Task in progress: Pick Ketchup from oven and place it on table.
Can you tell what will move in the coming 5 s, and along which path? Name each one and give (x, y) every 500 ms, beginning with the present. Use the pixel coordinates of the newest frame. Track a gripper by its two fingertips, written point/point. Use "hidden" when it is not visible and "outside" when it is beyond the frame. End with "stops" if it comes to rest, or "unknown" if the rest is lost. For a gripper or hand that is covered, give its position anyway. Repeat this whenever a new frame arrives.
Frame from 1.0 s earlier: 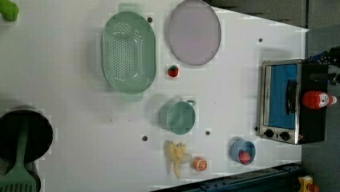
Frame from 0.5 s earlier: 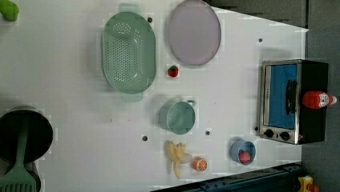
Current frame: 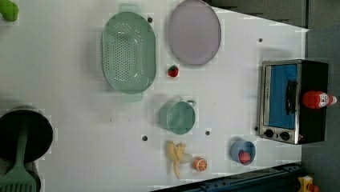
red ketchup bottle: (318, 100) (318, 100) (318, 99) (318, 102) (317, 100) (325, 96) (337, 92) (332, 74) (280, 76) (257, 87) (233, 99)
black robot gripper: outside outside (327, 92)/(330, 107) (324, 91)/(328, 112) (318, 90)/(321, 112) outside outside outside (270, 71)/(287, 90) (248, 81)/(263, 97) (224, 93)/(238, 106)

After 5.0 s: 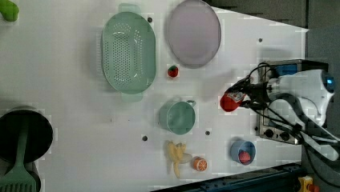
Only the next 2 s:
red ketchup bottle: (234, 98) (223, 102) stops
black robot gripper: (225, 92)/(239, 105) (219, 91)/(232, 107) (255, 70)/(266, 89) (322, 43)/(326, 69) outside

